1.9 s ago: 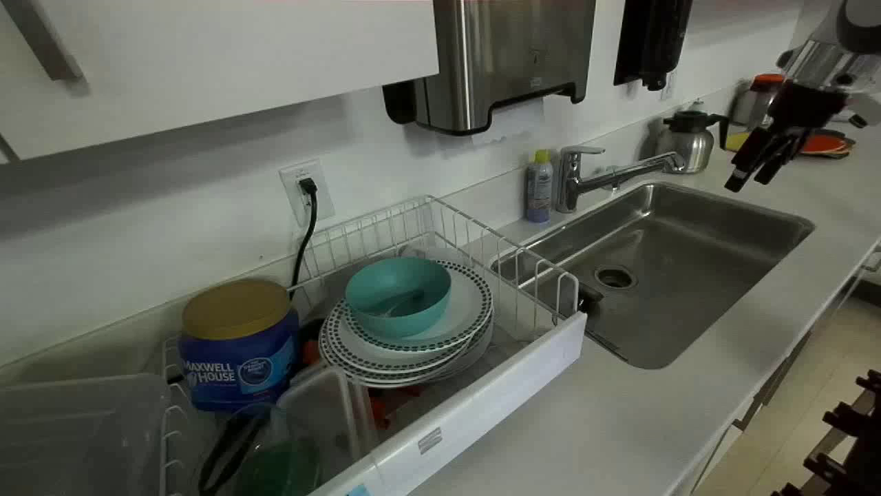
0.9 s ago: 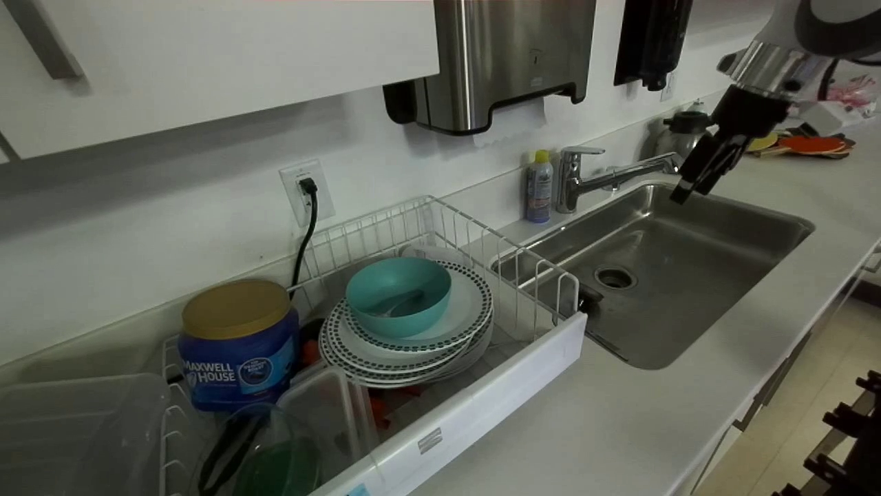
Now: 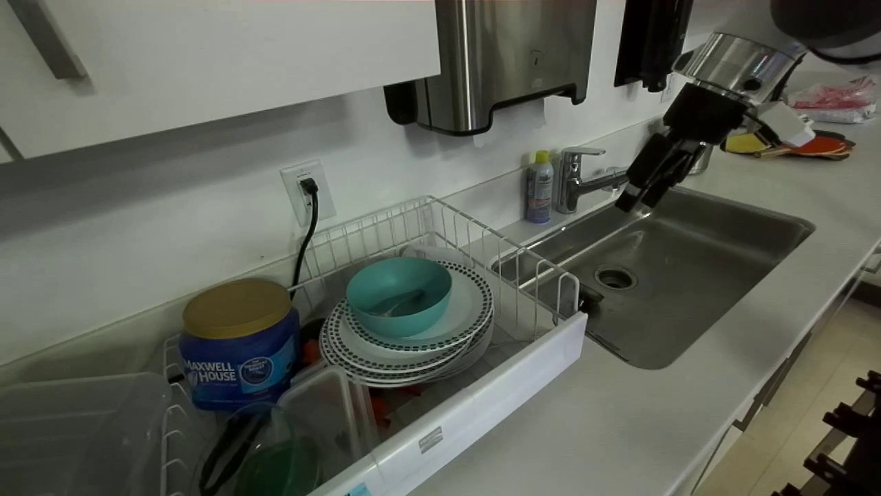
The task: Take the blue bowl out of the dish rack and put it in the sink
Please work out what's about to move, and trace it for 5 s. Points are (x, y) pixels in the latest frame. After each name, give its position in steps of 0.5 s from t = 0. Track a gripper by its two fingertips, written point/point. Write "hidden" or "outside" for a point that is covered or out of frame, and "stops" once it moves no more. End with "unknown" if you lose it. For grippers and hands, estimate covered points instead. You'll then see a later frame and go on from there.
teal blue bowl: (399, 296) (399, 296) (399, 296) (399, 296) (399, 296) (399, 296) (397, 297) (395, 297) (386, 296) (388, 277) (404, 251)
gripper: (645, 203)/(622, 208) (609, 203)/(584, 214) (538, 213)/(501, 226) (485, 245)/(443, 254) (472, 257)/(430, 267) (475, 272)/(427, 280) (475, 284)/(427, 292) (461, 305)/(436, 310) (436, 295)/(432, 295) (432, 277)/(430, 278) (452, 249)/(449, 250)

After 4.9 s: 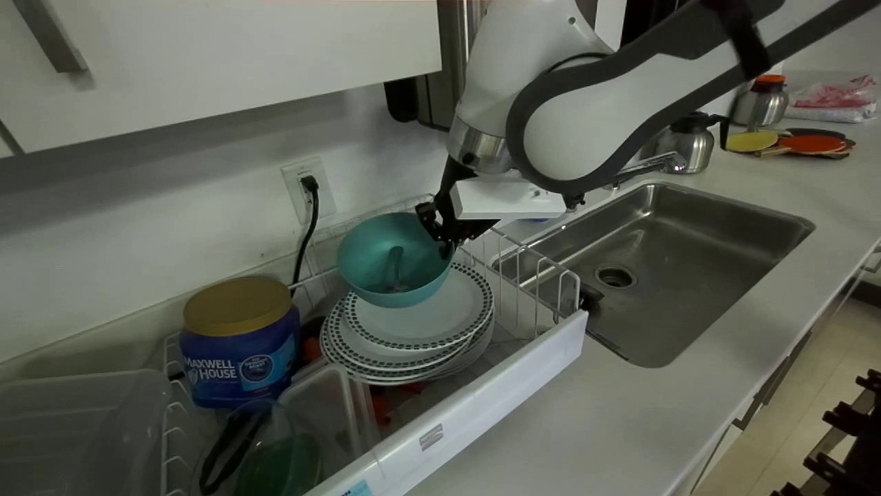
teal blue bowl: (395, 259) (432, 228) (513, 203) (563, 200) (570, 196) (605, 207) (640, 219) (667, 230) (664, 234) (661, 239) (662, 243)
gripper: (445, 256)/(442, 256) (480, 226)/(478, 226) (561, 202)/(559, 202) (615, 198)/(612, 198) (620, 196)/(617, 196) (670, 187)/(667, 187) (705, 215)/(702, 215) (712, 235)/(709, 235) (712, 240)/(710, 239) (703, 254)/(701, 253) (690, 257)/(689, 256)

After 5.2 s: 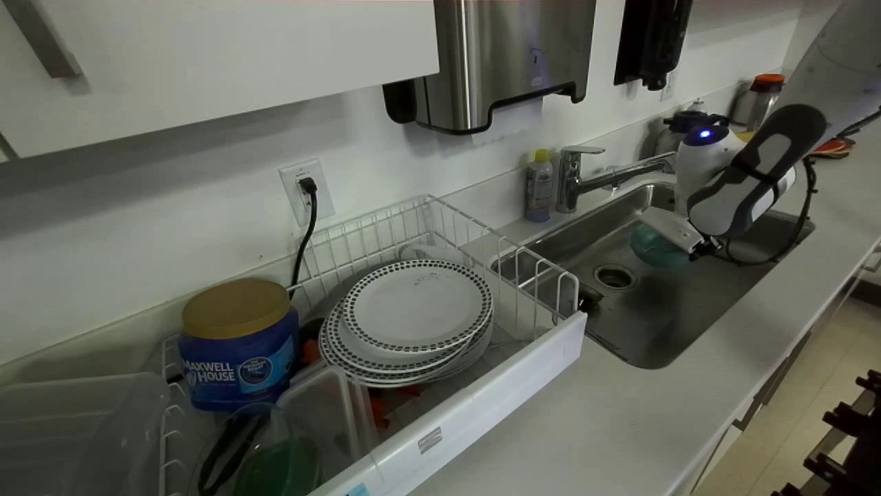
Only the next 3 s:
gripper: (693, 257)/(692, 256) (696, 268)/(695, 267) (701, 265)/(696, 262) (733, 259)/(711, 243) (759, 256)/(716, 239) (776, 247)/(721, 239) (797, 230)/(733, 227)

